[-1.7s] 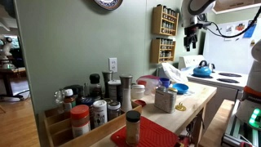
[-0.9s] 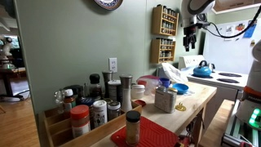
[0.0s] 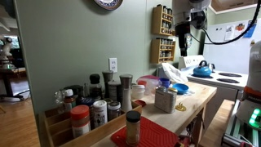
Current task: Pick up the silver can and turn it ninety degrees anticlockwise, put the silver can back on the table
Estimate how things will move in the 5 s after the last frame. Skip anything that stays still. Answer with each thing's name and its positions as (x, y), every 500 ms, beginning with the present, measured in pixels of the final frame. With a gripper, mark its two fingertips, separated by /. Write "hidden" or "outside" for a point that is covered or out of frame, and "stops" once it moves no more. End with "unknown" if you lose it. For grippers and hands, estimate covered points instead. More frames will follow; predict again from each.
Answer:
silver rectangular can: (166, 100) (166, 100) (166, 100) (166, 100) (166, 100) (166, 100) (166, 100) (166, 100) (166, 99) (165, 94) (164, 83)
gripper: (185, 56)/(183, 56) (178, 59)/(174, 59) (175, 67)/(169, 67) (174, 78)/(169, 80) (173, 79)/(168, 81) (169, 84)/(164, 87) (170, 87)/(164, 91) (169, 91)/(162, 95) (168, 93)/(163, 96) (168, 90)/(162, 92) (166, 76)/(160, 78)

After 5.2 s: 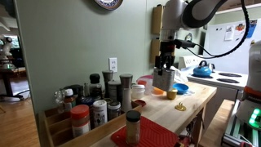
silver rectangular can: (163, 79) (162, 78) (162, 78) (160, 79) (160, 80) (161, 84) (162, 88) (163, 92) (164, 96) (164, 98) (164, 98)
gripper: (166, 74)/(160, 75) (165, 72)/(161, 75) (162, 73)/(163, 76) (159, 75)/(162, 78) (157, 75)/(163, 79) (155, 78)/(164, 81) (155, 81)/(164, 84) (159, 87)/(169, 90) (160, 90)/(169, 93) (160, 91)/(169, 95) (159, 90)/(171, 95)

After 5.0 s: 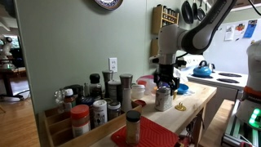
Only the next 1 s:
gripper: (159, 90)/(171, 95) (156, 83)/(169, 88) (159, 60)/(172, 64)

